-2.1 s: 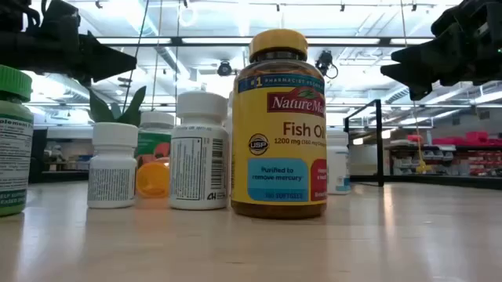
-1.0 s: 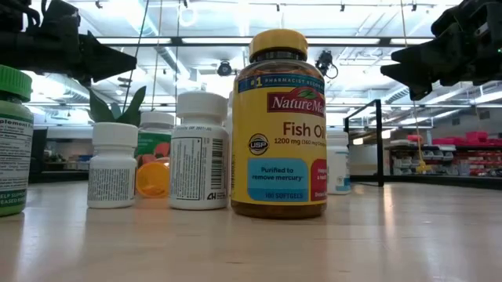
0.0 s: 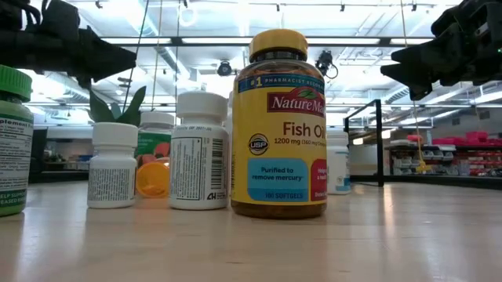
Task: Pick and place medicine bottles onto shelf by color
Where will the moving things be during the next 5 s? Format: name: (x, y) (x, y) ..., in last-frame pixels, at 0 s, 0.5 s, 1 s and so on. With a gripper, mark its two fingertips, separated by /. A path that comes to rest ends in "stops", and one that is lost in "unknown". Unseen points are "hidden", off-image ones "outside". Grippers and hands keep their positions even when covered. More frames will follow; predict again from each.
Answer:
robot's left gripper: (135, 63)/(136, 55) (135, 47)/(131, 35) (135, 46)/(130, 32) (142, 50)/(139, 39) (141, 48)/(138, 40) (137, 23)/(133, 14) (137, 25)/(133, 16) (139, 31)/(136, 23) (141, 39)/(138, 32) (141, 36)/(138, 29) (142, 40)/(139, 33)
robot's right gripper: (388, 61)/(378, 74) (387, 41)/(377, 57) (381, 23)/(376, 40) (344, 60)/(344, 72) (314, 102)/(317, 109) (295, 96)/(296, 103) (307, 100)/(306, 107) (317, 102)/(313, 110) (325, 98)/(320, 107) (337, 89)/(330, 103) (330, 99)/(317, 109)

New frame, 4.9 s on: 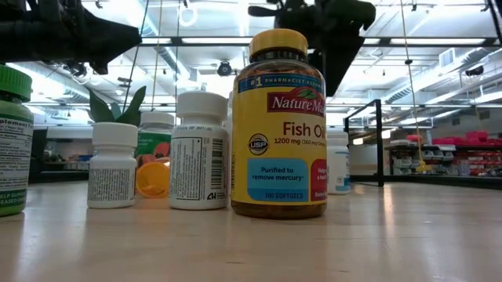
white bottle with blue label: (333, 163) (333, 163) (333, 163) (333, 163) (333, 163) (334, 159) (334, 155) (335, 151) hidden hidden hidden
robot's right gripper: (330, 96)/(320, 107) (335, 109)/(315, 115) (352, 135)/(322, 137) (354, 153)/(319, 152) (352, 160)/(324, 158) (351, 161)/(328, 160) (351, 161)/(332, 160) (345, 146)/(333, 148) (328, 123)/(320, 127) (320, 111)/(314, 116) (321, 119)/(319, 122)

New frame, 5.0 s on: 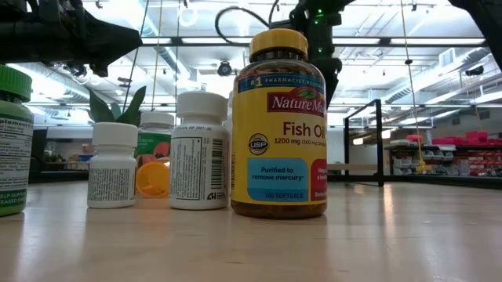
robot's right gripper: (321, 119)/(319, 122) (316, 125)/(316, 126) (316, 128)/(317, 129) (306, 137)/(307, 137) (316, 133)/(318, 134) (326, 144)/(328, 146) (329, 145)/(331, 145) (331, 143)/(333, 143) (317, 139)/(320, 138) (313, 145)/(318, 142) (319, 145)/(324, 140)

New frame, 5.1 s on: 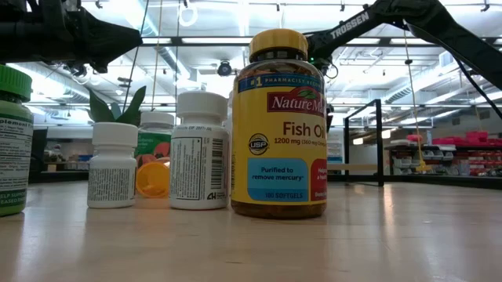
yellow fish oil bottle: (279, 126) (279, 126) (279, 126) (279, 126) (279, 126) (279, 126) (279, 126) (279, 126) (283, 127) (295, 128) (309, 129)
robot's right gripper: (319, 145)/(325, 140) (321, 144)/(326, 140) (317, 142)/(322, 138) (276, 123)/(280, 124) (247, 102)/(252, 109) (231, 68)/(238, 82) (236, 20)/(233, 52) (230, 13)/(224, 54) (261, 64)/(253, 93) (277, 72)/(268, 93) (284, 65)/(275, 85)

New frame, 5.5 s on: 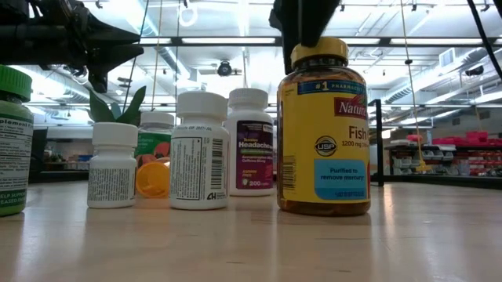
yellow fish oil bottle: (323, 129) (322, 129) (326, 125) (326, 105) (319, 78) (327, 98) (336, 122) (339, 130) (340, 134) stops
robot's right gripper: (312, 43)/(295, 74) (328, 66)/(308, 86) (327, 64)/(309, 82) (325, 39)/(314, 56) (317, 39)/(318, 49) (324, 75)/(325, 80) (332, 102)/(333, 106) (334, 105)/(336, 109) (336, 113)/(338, 116) (338, 115)/(340, 117) (329, 105)/(333, 108)

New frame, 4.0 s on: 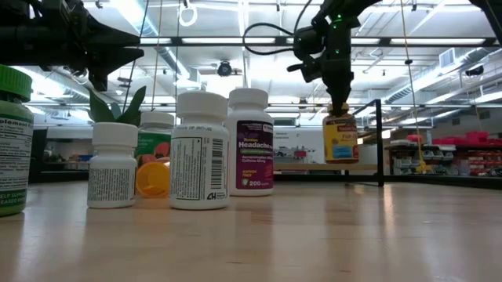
robot's left gripper: (143, 52)/(140, 40) (143, 52)/(140, 41) (143, 52)/(140, 41) (143, 53)/(140, 42) (143, 53)/(140, 42) (143, 53)/(140, 42) (144, 55)/(140, 46) (143, 51)/(140, 40) (151, 46)/(150, 39) (153, 80)/(152, 72) (149, 108)/(144, 101)
robot's right gripper: (336, 113)/(338, 116) (338, 115)/(340, 117) (329, 105)/(333, 108) (329, 100)/(333, 105) (322, 78)/(326, 84) (305, 63)/(308, 72) (275, 54)/(276, 68) (270, 52)/(267, 62) (289, 49)/(286, 58) (296, 67)/(291, 72) (299, 64)/(291, 72)

